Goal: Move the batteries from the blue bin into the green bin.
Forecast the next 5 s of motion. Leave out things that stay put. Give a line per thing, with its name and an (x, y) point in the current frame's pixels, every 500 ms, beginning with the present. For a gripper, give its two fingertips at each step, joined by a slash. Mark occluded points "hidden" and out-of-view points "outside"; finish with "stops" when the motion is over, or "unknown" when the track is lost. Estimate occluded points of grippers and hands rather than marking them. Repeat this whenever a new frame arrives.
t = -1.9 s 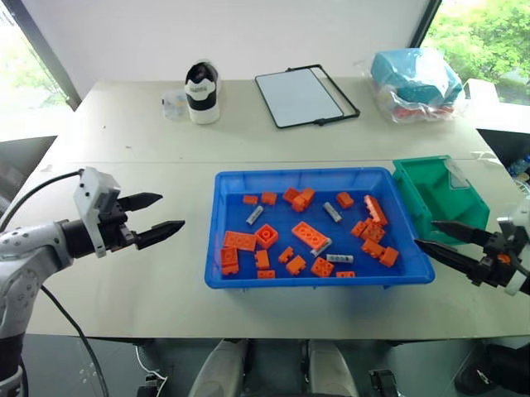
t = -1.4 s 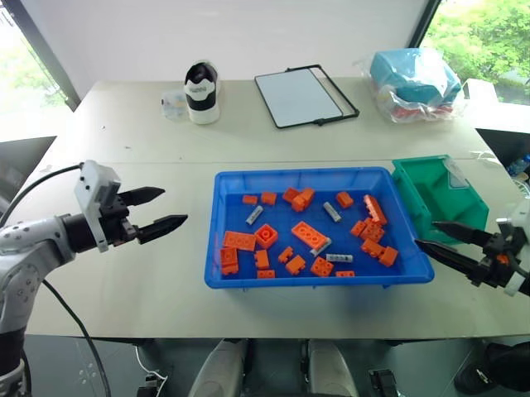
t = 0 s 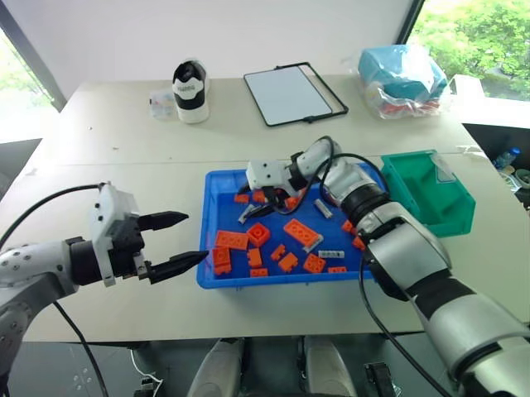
gray battery: (247, 213) (239, 214) (231, 215) (226, 215) (224, 216) (217, 207) (212, 201) stops
gray battery: (313, 243) (305, 242) (297, 241) (291, 239) (290, 239) stops
gray battery: (331, 254) (323, 252) (315, 249) (309, 248) (308, 248) stops
gray battery: (323, 208) (315, 207) (306, 206) (301, 205) hidden hidden hidden hidden hidden hidden hidden
square orange brick: (258, 234) (248, 231) (239, 228) (232, 230) (230, 234) stops
long orange brick: (231, 240) (224, 241) (216, 242) (211, 244) (209, 245) stops
long orange brick: (301, 232) (293, 231) (285, 230) (279, 229) (277, 229) (276, 229) (275, 229) stops
small orange brick: (259, 196) (251, 197) (243, 198) (238, 198) hidden hidden hidden hidden hidden (237, 198) (233, 198)
blue plastic bin: (306, 224) (297, 223) (288, 222) (282, 222) (280, 222) stops
left gripper: (190, 216)/(210, 251) (180, 211)/(201, 245) (171, 206)/(192, 239) (165, 201)/(188, 232) (166, 194)/(189, 225) (168, 192)/(192, 222) (163, 190)/(186, 218) (145, 186)/(168, 209) (156, 193)/(177, 217) (157, 194)/(180, 219) (157, 189)/(181, 215)
right gripper: (237, 193)/(243, 218) (232, 191)/(238, 216) (227, 190)/(233, 214) (221, 194)/(226, 218) (220, 201)/(222, 223) (225, 205)/(226, 225) (226, 201)/(228, 221) (221, 191)/(223, 211) (216, 190)/(217, 209) stops

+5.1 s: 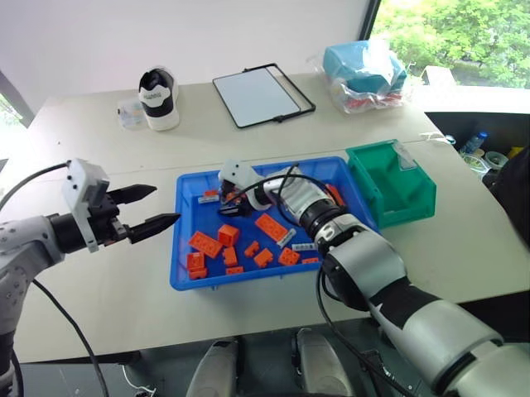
gray battery: (209, 198) (209, 198) (208, 198) (209, 198) (207, 200) (210, 205) (203, 208) (203, 208) (200, 209) (247, 167) (375, 143)
small orange brick: (232, 198) hidden hidden hidden hidden (303, 171) (271, 205) hidden hidden (276, 205) (275, 204)
left gripper: (157, 188)/(181, 214) (158, 186)/(182, 213) (160, 184)/(185, 210) (162, 182)/(186, 208) (161, 179)/(185, 205) (181, 194)/(199, 223) (169, 194)/(185, 221) (146, 199)/(166, 229) (145, 198)/(166, 227) (159, 194)/(178, 223) (186, 194)/(200, 225)
right gripper: (218, 192)/(217, 212) (203, 194)/(203, 210) (204, 194)/(205, 213) (207, 194)/(210, 211) (206, 193)/(210, 204) (283, 155)/(281, 159) (268, 164)/(248, 179) (208, 187)/(196, 208) (199, 203)/(199, 215) (250, 167)/(247, 173) (369, 153)/(363, 163)

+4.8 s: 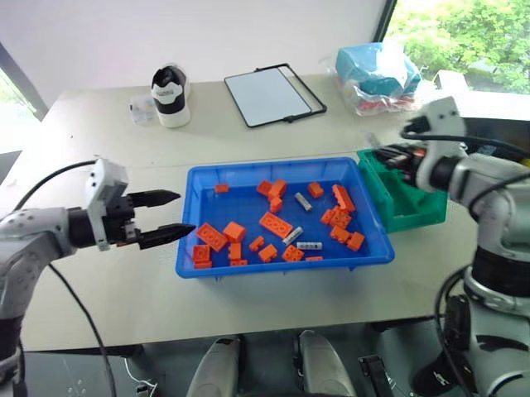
gray battery: (375, 143) hidden hidden hidden hidden hidden (397, 189) hidden hidden hidden hidden
gray battery: (292, 236) (293, 236) (294, 236) (294, 236) (294, 236) (293, 223) (377, 146) hidden hidden hidden hidden
long orange brick: (276, 225) (276, 225) (277, 225) (277, 225) (277, 225) (270, 217) (266, 210) stops
left gripper: (181, 195)/(196, 227) (192, 191)/(206, 223) (196, 192)/(210, 224) (194, 194)/(208, 227) (192, 193)/(207, 226) (191, 190)/(207, 224) (195, 191)/(210, 224) (202, 186)/(215, 219) (207, 187)/(220, 221) stops
right gripper: (378, 146)/(373, 152) (355, 164)/(349, 180) (320, 190)/(318, 209) (306, 206)/(307, 225) (295, 219)/(301, 238) (294, 215)/(296, 228) (378, 144)/(372, 152) (365, 159)/(355, 182) (334, 198)/(329, 227) (314, 230)/(315, 248) (326, 214)/(325, 223)

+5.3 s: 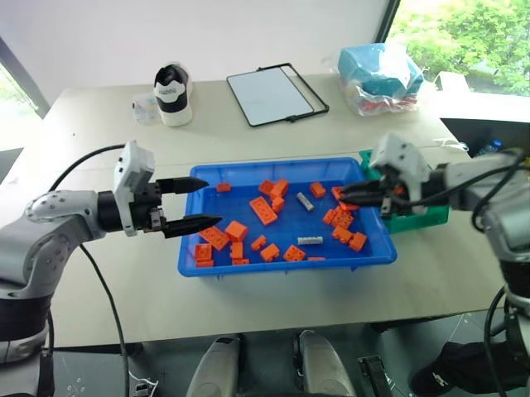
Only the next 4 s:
gray battery: (310, 241) (309, 236) (328, 219) (376, 184) (399, 187) (408, 193) stops
gray battery: (305, 201) (305, 201) (306, 202) (306, 202) (306, 202) (309, 203) (304, 202) (340, 182) (396, 151)
right gripper: (340, 191)/(337, 198) (321, 216)/(318, 234) (334, 215)/(332, 230) (382, 184)/(378, 193) (374, 186)/(371, 194) (318, 194)/(301, 205) (310, 193)/(300, 208) (343, 177)/(338, 190) (401, 149)/(393, 159)

